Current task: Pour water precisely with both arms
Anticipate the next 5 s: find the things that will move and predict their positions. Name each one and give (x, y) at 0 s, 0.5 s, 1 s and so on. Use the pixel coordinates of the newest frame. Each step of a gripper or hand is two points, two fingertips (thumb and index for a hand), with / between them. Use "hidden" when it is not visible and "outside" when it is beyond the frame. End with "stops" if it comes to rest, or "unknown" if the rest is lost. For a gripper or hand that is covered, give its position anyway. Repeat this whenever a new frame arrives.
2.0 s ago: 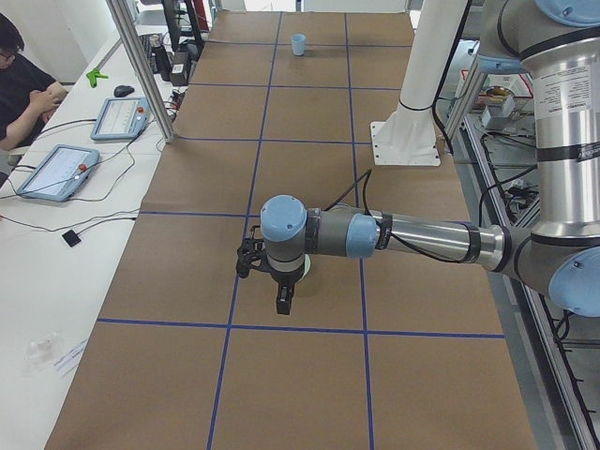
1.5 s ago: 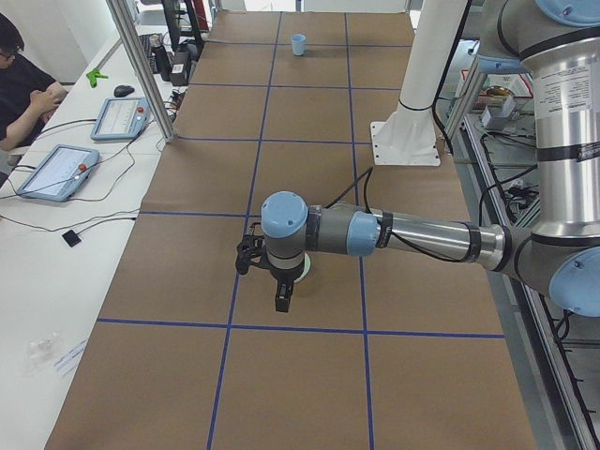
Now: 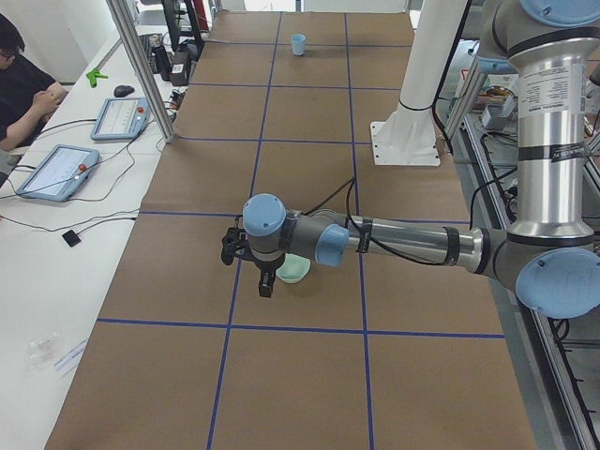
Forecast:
pale green bowl: (293, 268) (293, 268) (293, 268) (293, 268) (291, 258) (281, 209) (271, 161) (272, 145) (275, 140) (278, 134) (278, 135)
hand on the left: (49, 92)/(59, 98) (42, 79)/(50, 81) (45, 82)/(53, 85) (49, 87)/(58, 91) (52, 91)/(62, 96) stops
robot's left gripper: (269, 290)/(275, 260) (272, 279)/(275, 251) (284, 289)/(286, 262) (290, 295)/(291, 272) (293, 284)/(293, 283) (290, 252)/(291, 251) (275, 179)/(274, 178) (280, 136)/(280, 135) (285, 141)/(285, 141) (285, 143)/(284, 143) (283, 147)/(282, 143)

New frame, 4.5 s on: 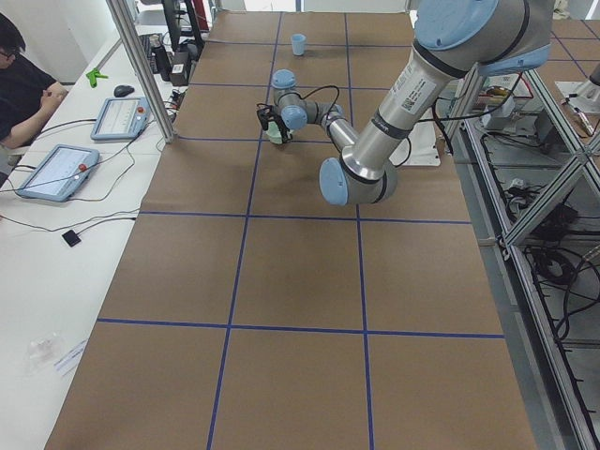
robot's left gripper: (285, 143)/(285, 142) (283, 147)/(282, 144) (279, 137)/(273, 123) (273, 127)/(265, 110) (274, 127)/(265, 110) (274, 127)/(266, 110) (275, 128)/(266, 112) (274, 133)/(266, 116) stops
robot's right gripper: outside outside (299, 1)/outside (310, 12)/(311, 4) (317, 22)/(319, 14) (316, 35)/(320, 26) (313, 41)/(317, 32) (308, 45)/(311, 36) (305, 48)/(308, 38) (302, 50)/(306, 39) (302, 52)/(305, 41)

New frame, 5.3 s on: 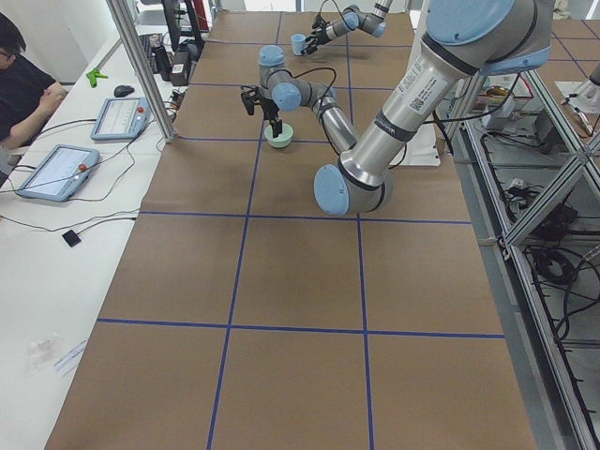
light blue cup: (298, 44) (298, 44) (298, 44) (297, 43) (291, 41) (278, 36) (264, 32) (265, 45) (270, 62) (278, 80) (288, 94)
robot's left gripper: (275, 138)/(268, 121) (276, 138)/(268, 122) (276, 138)/(268, 122) (276, 139)/(268, 123) (276, 139)/(268, 122) (276, 138)/(269, 121) (274, 147)/(269, 130) (265, 169)/(264, 150) (257, 187)/(258, 168) (256, 190)/(258, 171) (255, 191)/(257, 172)
robot's right gripper: (302, 52)/(305, 41) (302, 53)/(304, 42) (299, 51)/(302, 40) (295, 51)/(298, 40) (291, 48)/(294, 39) (277, 43)/(278, 36) (263, 38)/(260, 31) (265, 49)/(258, 44) (275, 69)/(267, 65) (282, 89)/(273, 84) (294, 104)/(284, 97)

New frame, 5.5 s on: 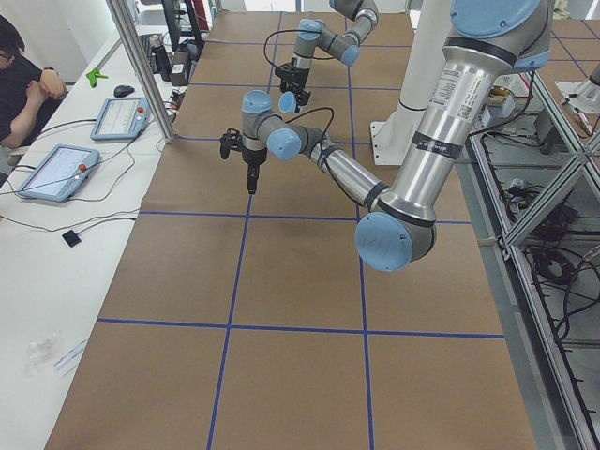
light blue cup: (289, 102) (287, 113) (288, 114) (288, 115) (287, 115) (286, 115) (280, 102) (271, 82) (271, 63) (276, 45) (282, 33)
hand on the right: (42, 84)/(49, 96) (27, 71)/(29, 79) (26, 72)/(27, 79) (26, 73)/(27, 81) (26, 73)/(27, 80) (26, 72)/(26, 80) (26, 72)/(26, 80) (25, 73)/(26, 80) (30, 68)/(31, 72) (37, 61)/(37, 60) (45, 56)/(45, 52)
robot's right gripper: (296, 112)/(285, 105) (297, 120)/(286, 112) (297, 124)/(286, 117) (300, 120)/(289, 112) (300, 117)/(288, 110) (298, 118)/(286, 110) (290, 116)/(279, 108) (278, 97)/(269, 89) (266, 69)/(263, 59) (267, 46)/(271, 36) (276, 42)/(282, 33)

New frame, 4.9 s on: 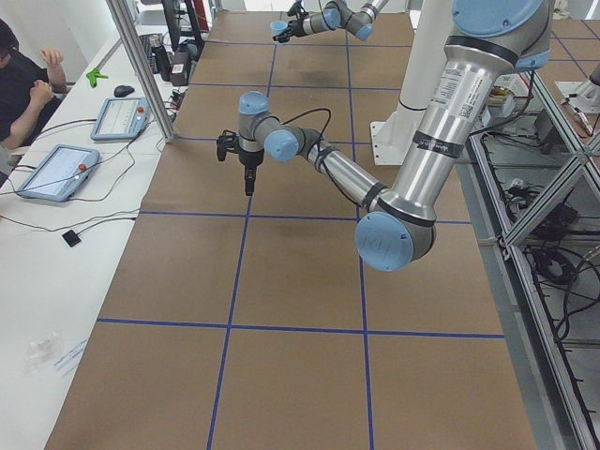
light blue cup: (279, 31) (288, 40) (296, 48) (298, 52) (299, 55) stops
hand on the left: (41, 82)/(50, 87) (48, 86)/(57, 90) (54, 90)/(64, 93) outside outside outside outside outside outside outside outside
hand on the right: (43, 56)/(41, 51) (50, 57)/(54, 56) (56, 58)/(66, 61) (44, 52)/(47, 52) (28, 45)/(22, 40) (18, 38)/(7, 31) (18, 34)/(8, 27) stops
robot's left gripper: (249, 195)/(251, 176) (249, 196)/(251, 177) (249, 197)/(251, 178) (249, 197)/(251, 178) (249, 197)/(251, 178) (249, 196)/(251, 177) (249, 195)/(250, 176) (249, 195)/(251, 176) (249, 195)/(251, 176) (251, 192)/(252, 173) (263, 173)/(262, 154)
robot's right gripper: (274, 39)/(280, 30) (285, 50)/(291, 42) (290, 55)/(296, 46) (293, 59)/(298, 50) (294, 60)/(299, 52) (295, 62)/(300, 52) (295, 61)/(301, 50) (297, 58)/(303, 48) (298, 55)/(304, 46) (300, 49)/(304, 38) (290, 30)/(294, 17)

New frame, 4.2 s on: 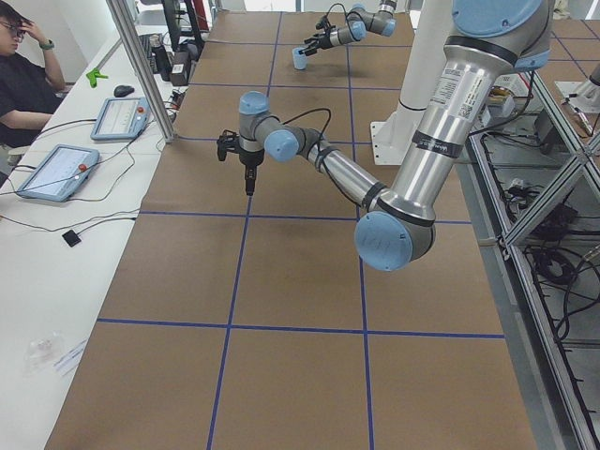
pale green bowl: hidden hidden hidden (278, 136) (278, 136) (278, 136) (278, 136) (272, 138) (264, 140) (257, 146) (267, 189)
robot's left gripper: (250, 195)/(251, 176) (254, 186)/(255, 167) (271, 166)/(268, 146) (285, 144)/(281, 126) (292, 147)/(288, 131) (289, 147)/(286, 135) (285, 149)/(282, 140) (280, 144)/(280, 144) (265, 132)/(265, 132) (260, 158)/(260, 158) (267, 205)/(267, 204)
robot's right gripper: (299, 53)/(305, 43) (297, 44)/(302, 32) (286, 23)/(290, 10) (283, 12)/outside (286, 11)/outside (288, 12)/(288, 1) (288, 13)/(288, 1) (289, 13)/(288, 2) (292, 13)/(291, 3) (300, 11)/(300, 4) (305, 9)/(306, 2)

